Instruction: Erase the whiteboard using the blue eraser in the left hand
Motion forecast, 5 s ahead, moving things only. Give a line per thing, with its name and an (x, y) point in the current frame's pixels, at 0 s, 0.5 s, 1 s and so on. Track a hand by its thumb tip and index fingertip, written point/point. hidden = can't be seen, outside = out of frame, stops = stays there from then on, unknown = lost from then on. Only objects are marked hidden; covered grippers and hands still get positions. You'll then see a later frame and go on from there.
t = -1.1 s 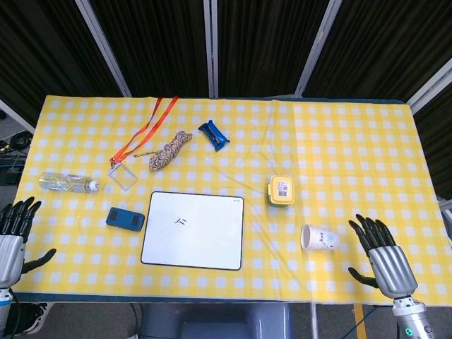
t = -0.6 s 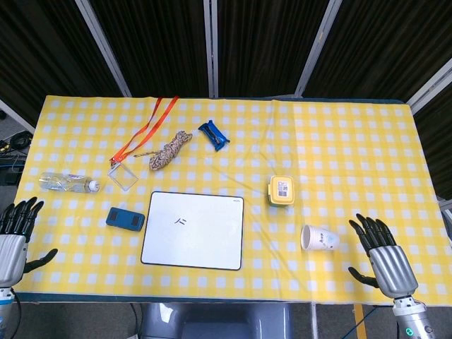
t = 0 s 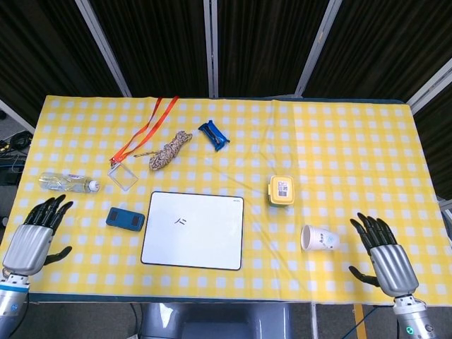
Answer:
blue eraser: (125, 219) (125, 219) (125, 219) (126, 219) (135, 215) (159, 212) (191, 219) (191, 218) (185, 216) (197, 224) (187, 218)
left robot hand: (71, 248)/(73, 202) (104, 236)/(117, 203) (119, 232)/(133, 206) (129, 232)/(139, 209) (141, 226)/(149, 207) (164, 223)/(172, 203) (196, 230)/(205, 211) (196, 229)/(205, 210) (190, 227)/(199, 208) (202, 235)/(211, 217) (192, 229)/(200, 210)
right robot hand: (350, 267)/(351, 220) (352, 266)/(354, 218) (353, 265)/(356, 216) (353, 265)/(356, 216) (353, 265)/(356, 217) (354, 263)/(358, 215) stops

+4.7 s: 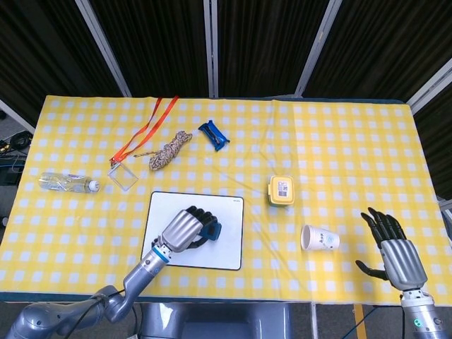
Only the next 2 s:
blue eraser: (203, 227) (176, 211) (130, 200) (120, 209) (112, 217)
left robot hand: (207, 238)/(217, 220) (182, 222)/(189, 203) (137, 211)/(142, 191) (127, 221)/(132, 200) (119, 228)/(124, 208)
right robot hand: (356, 261)/(362, 213) (355, 263)/(358, 215) (352, 266)/(355, 218) (350, 267)/(352, 219) (349, 268)/(350, 220)

